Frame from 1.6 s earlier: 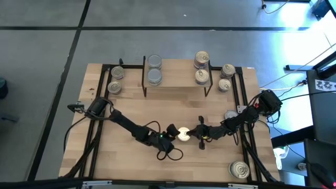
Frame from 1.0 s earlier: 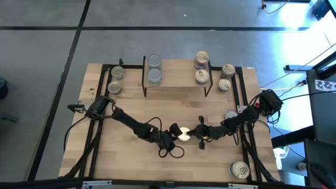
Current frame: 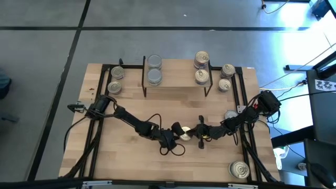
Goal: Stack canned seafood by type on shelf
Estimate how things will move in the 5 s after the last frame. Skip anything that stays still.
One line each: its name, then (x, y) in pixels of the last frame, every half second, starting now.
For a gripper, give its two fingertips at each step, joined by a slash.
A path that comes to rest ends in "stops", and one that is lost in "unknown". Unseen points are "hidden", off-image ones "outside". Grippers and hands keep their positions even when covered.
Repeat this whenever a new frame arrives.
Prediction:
gold pull-tab can: (185, 134) (185, 134) (185, 134) (185, 133) (185, 133) (184, 133) (184, 134) (183, 136) (180, 139) stops
robot's right gripper: (188, 133)/(188, 133) (187, 133)/(187, 133) (187, 133)/(187, 133) (186, 132)/(186, 132) (190, 126)/(190, 126) (189, 129)/(189, 129) (186, 132)/(186, 132) stops

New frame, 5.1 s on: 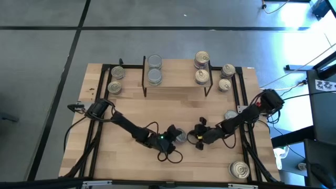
gold pull-tab can: (180, 136) (187, 118) (195, 101) (201, 86) (201, 81) (201, 77) (202, 75) (202, 74) (203, 76) stops
robot's left gripper: (182, 132)/(179, 136) (182, 107)/(183, 112) (192, 80)/(193, 86) (200, 73)/(200, 79) (202, 69)/(202, 75) (201, 67)/(201, 74) (202, 69)/(202, 78) stops
robot's right gripper: (189, 133)/(189, 133) (191, 130)/(191, 130) (190, 128)/(190, 128) (190, 127)/(190, 126) (190, 127)/(190, 126) (190, 126)/(190, 126) (190, 126)/(190, 126) (190, 126)/(191, 126) (191, 126)/(191, 126) (191, 125)/(191, 125) (205, 107)/(205, 107)

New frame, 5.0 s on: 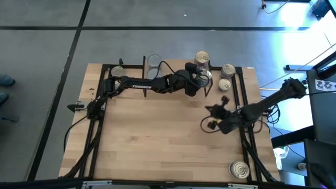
robot's left gripper: (202, 71)/(202, 80) (202, 71)/(202, 80) (203, 71)/(202, 80) (202, 73)/(201, 82) (197, 79)/(196, 89) (162, 89)/(163, 101) (137, 96)/(140, 106) (126, 92)/(131, 100) (118, 85)/(122, 90) (116, 82)/(117, 83) (116, 83)/(116, 83)
robot's right gripper: (205, 107)/(205, 107) (205, 91)/(206, 91) (203, 83)/(203, 83) (204, 79)/(204, 79) (202, 82)/(203, 82) (197, 104)/(197, 104) (189, 114)/(189, 113) (182, 118)/(183, 117) stops

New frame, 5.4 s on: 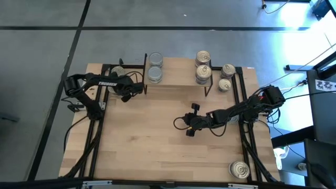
gold pull-tab can: (115, 88) (115, 88) (115, 88) (116, 88) hidden hidden hidden (144, 113) (146, 113) (149, 114) (154, 116)
robot's left gripper: (115, 86)/(115, 86) (116, 87)/(116, 87) (117, 89)/(117, 89) (120, 90)/(120, 91) (123, 94)/(123, 94) (128, 100)/(128, 100) (137, 110)/(137, 110) (154, 120)/(154, 120) (154, 118)/(154, 118) (147, 114)/(147, 114) (152, 117)/(152, 117)

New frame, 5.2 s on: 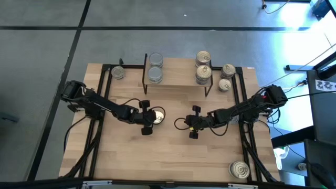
gold pull-tab can: (156, 117) (166, 122) (171, 126) (173, 128) stops
robot's left gripper: (154, 117)/(154, 118) (164, 122)/(164, 122) (171, 128)/(171, 128) (168, 124)/(168, 126) (166, 122)/(166, 130) (166, 122)/(166, 130) (167, 122)/(167, 130) stops
robot's right gripper: (184, 122)/(184, 122) (184, 122)/(184, 122) (180, 122)/(180, 122) (177, 123)/(177, 123) (173, 131)/(173, 131) (178, 128)/(178, 128) (177, 129)/(177, 129) (179, 129)/(179, 128) stops

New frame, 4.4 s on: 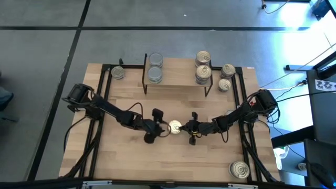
gold pull-tab can: (175, 127) (175, 127) (175, 127) (175, 127) (175, 127) (175, 127) (175, 127) (175, 127) (175, 127) (175, 126) (179, 120)
robot's left gripper: (167, 124)/(165, 131) (169, 124)/(165, 129) (170, 123)/(167, 130) (170, 123)/(167, 130) (170, 123)/(165, 132) (168, 126)/(162, 136) (171, 126)/(164, 134) (173, 122)/(167, 130) (176, 124)/(171, 130) (174, 126)/(172, 130) (177, 119)/(177, 124)
robot's right gripper: (181, 128)/(181, 128) (180, 128)/(180, 128) (180, 128)/(180, 128) (180, 128)/(180, 128) (180, 128)/(180, 128) (180, 128)/(180, 128) (180, 128)/(180, 128) (180, 128)/(180, 128) (180, 128)/(180, 128) (181, 128)/(181, 128) (193, 127)/(193, 126)

